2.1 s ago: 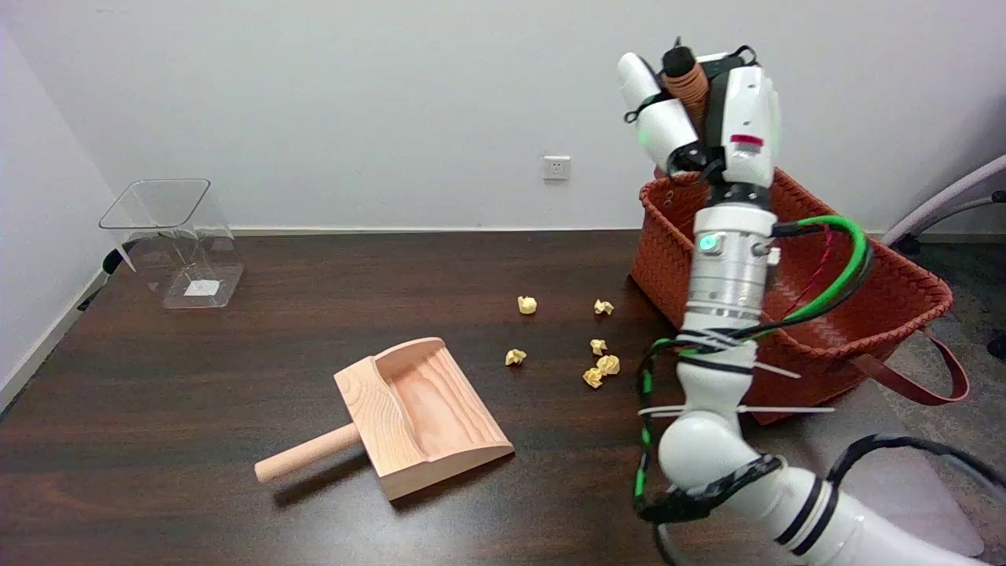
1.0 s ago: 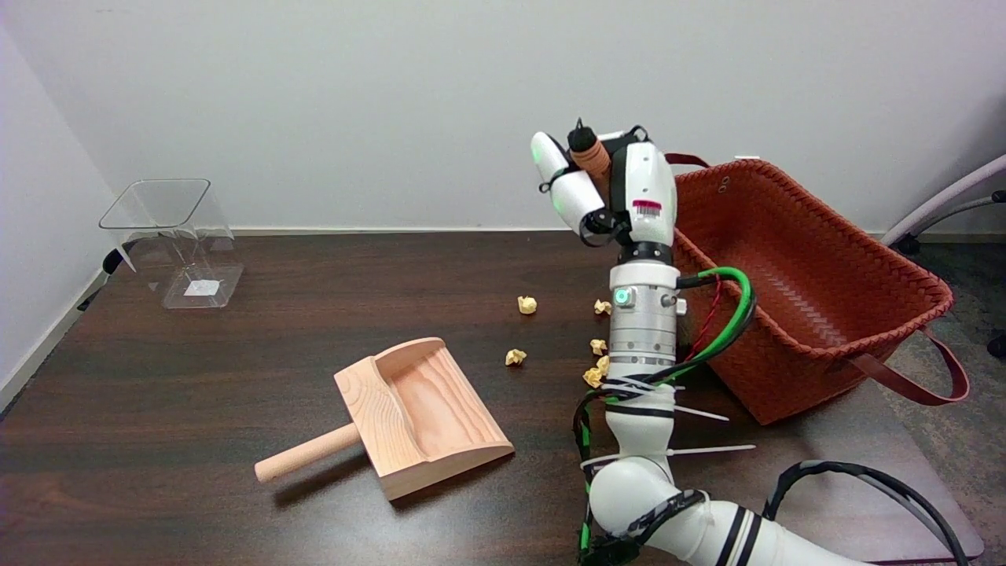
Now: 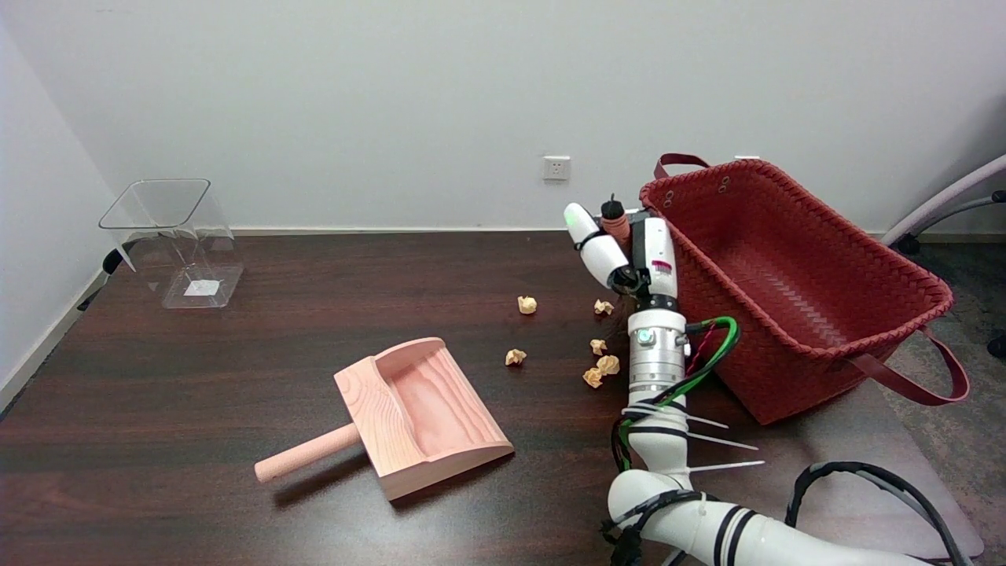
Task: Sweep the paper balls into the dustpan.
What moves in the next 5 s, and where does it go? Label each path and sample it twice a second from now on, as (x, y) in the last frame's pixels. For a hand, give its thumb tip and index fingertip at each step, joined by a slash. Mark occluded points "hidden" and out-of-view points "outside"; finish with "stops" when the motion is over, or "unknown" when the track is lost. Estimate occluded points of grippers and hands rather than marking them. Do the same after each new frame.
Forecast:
straw hand broom: (630, 296) (617, 313) (580, 326) (536, 341) (499, 345) (461, 350) (490, 309) (531, 273) (555, 252) (572, 234) (577, 220)
yellow paper ball: (604, 307) (602, 307) hidden hidden hidden (560, 302) hidden hidden hidden (560, 302) (560, 302)
yellow paper ball: (516, 357) (516, 357) (516, 357) (506, 362) (461, 389) (415, 415) (421, 407) stops
yellow paper ball: (599, 346) (595, 347) (580, 349) hidden hidden hidden (450, 401) stops
yellow paper ball: (608, 365) (608, 365) hidden hidden hidden hidden (442, 406) stops
white five-fingered robot hand: (643, 219)/(593, 222) (628, 242)/(578, 243) (587, 258)/(536, 255) (547, 269)/(494, 264) (530, 265)/(471, 266) (514, 260)/(448, 267) (546, 223)/(476, 233) (579, 191)/(512, 203) (594, 171)/(533, 184) (600, 154)/(547, 170) (588, 138)/(539, 157)

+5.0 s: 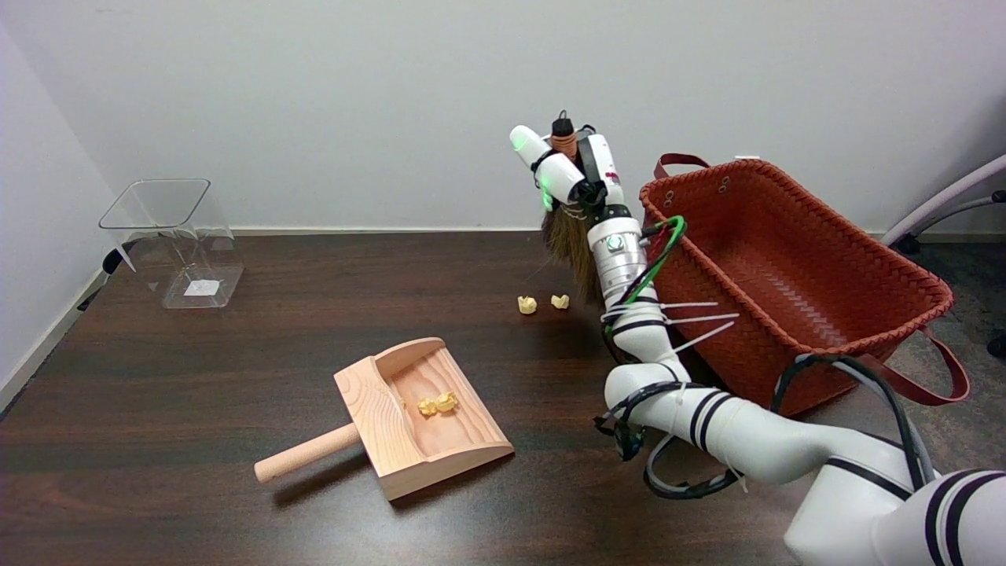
straw hand broom: (577, 220) (558, 225) (539, 252) (534, 264) (536, 278) (531, 308) (512, 331) (495, 335) (478, 328) (484, 308) (525, 265)
yellow paper ball: (527, 305) (527, 305) (527, 305) (527, 305) (516, 316) (504, 335) (481, 358) (449, 380) (418, 410) stops
yellow paper ball: (560, 302) (560, 302) (560, 302) (550, 308) (536, 322) hidden hidden hidden hidden hidden (534, 333)
yellow paper ball: (428, 407) (428, 407) (428, 407) (428, 407) (428, 407) (428, 407) (428, 407) (424, 408) (412, 414) (415, 423) (415, 423)
yellow paper ball: (450, 401) (450, 401) (450, 401) (450, 401) (450, 401) (450, 401) (450, 401) (444, 403) (423, 415) (424, 423) (423, 424)
yellow paper ball: (442, 406) (442, 406) (442, 406) (442, 406) (442, 406) (442, 406) (442, 406) (437, 408) (418, 420) (418, 429) (418, 429)
white five-fingered robot hand: (588, 138)/(539, 157) (555, 149)/(508, 178) (531, 181)/(494, 214) (530, 198)/(490, 226) (550, 206)/(503, 233) (558, 251)/(508, 267) (548, 277)/(495, 289) (539, 262)/(481, 276) (540, 239)/(477, 247) (547, 219)/(482, 227) (577, 179)/(510, 194)

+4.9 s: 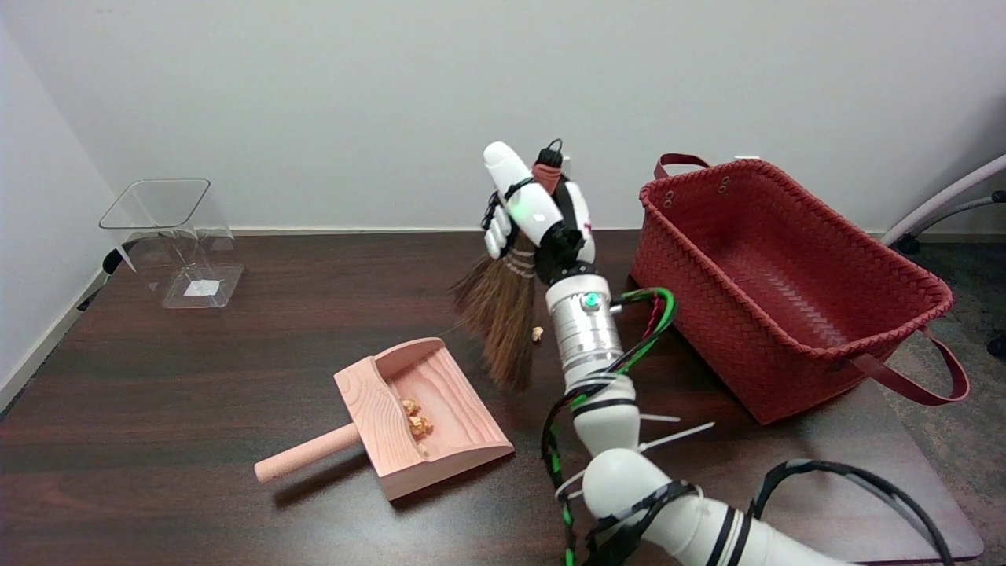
straw hand broom: (514, 272) (569, 236) (588, 247) (555, 269) (522, 291) (479, 322) (459, 303) (485, 280) (513, 286) (541, 299) (522, 309)
yellow paper ball: (534, 333) (534, 333) (534, 333) (516, 343) (497, 352) hidden (424, 421) stops
white five-fingered robot hand: (567, 186)/(500, 200) (613, 152)/(549, 173) (621, 165)/(563, 189) (590, 184)/(533, 207) (560, 203)/(503, 225) (528, 234)/(468, 252) (525, 212)/(462, 223) (549, 191)/(483, 202) (558, 198)/(496, 214) (564, 211)/(508, 234) (542, 221)/(488, 245)

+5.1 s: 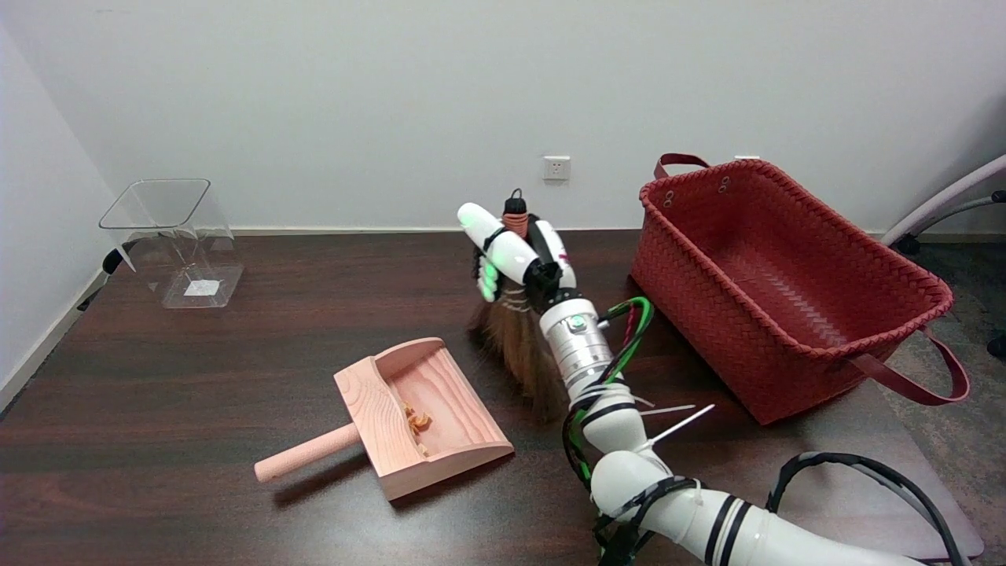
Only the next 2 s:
straw hand broom: (519, 311) (476, 348) (444, 358) (453, 320) (489, 281)
white five-fingered robot hand: (538, 223)/(484, 247) (502, 260)/(446, 274) (493, 267)/(436, 269) (520, 224)/(456, 233) (549, 187)/(483, 203)

